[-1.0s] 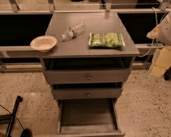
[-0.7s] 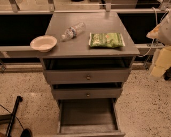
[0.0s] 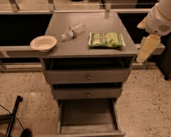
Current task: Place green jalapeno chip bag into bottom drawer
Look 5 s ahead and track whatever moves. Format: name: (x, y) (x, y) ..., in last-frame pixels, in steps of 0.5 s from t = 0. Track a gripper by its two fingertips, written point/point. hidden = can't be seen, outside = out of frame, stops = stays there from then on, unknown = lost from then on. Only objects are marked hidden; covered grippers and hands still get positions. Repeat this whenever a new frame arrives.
green jalapeno chip bag: (107, 40) (107, 40) (107, 40) (107, 40) (108, 40) (107, 41) (106, 43) (112, 42) (122, 49) (117, 66) (111, 83)
robot gripper: (139, 61)/(138, 26) (129, 54)/(128, 24) (120, 51)/(119, 25) (115, 53)/(115, 34) (113, 54)/(112, 40) (113, 51)/(112, 41) (114, 45)/(113, 40) (122, 41)/(123, 35) (133, 47)/(134, 39) (126, 65)/(128, 58) (119, 83)/(121, 78)

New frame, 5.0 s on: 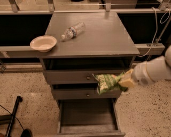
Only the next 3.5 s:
green jalapeno chip bag: (111, 83) (108, 100) (105, 105) (101, 107) (95, 113) (95, 116) (95, 116) (96, 121)
robot gripper: (119, 83)/(121, 78) (115, 102)/(117, 97) (112, 108)/(114, 104) (107, 110)/(109, 106) (100, 116)/(101, 112) (99, 118)/(100, 115) (99, 119)/(100, 115) (96, 119)/(100, 113)

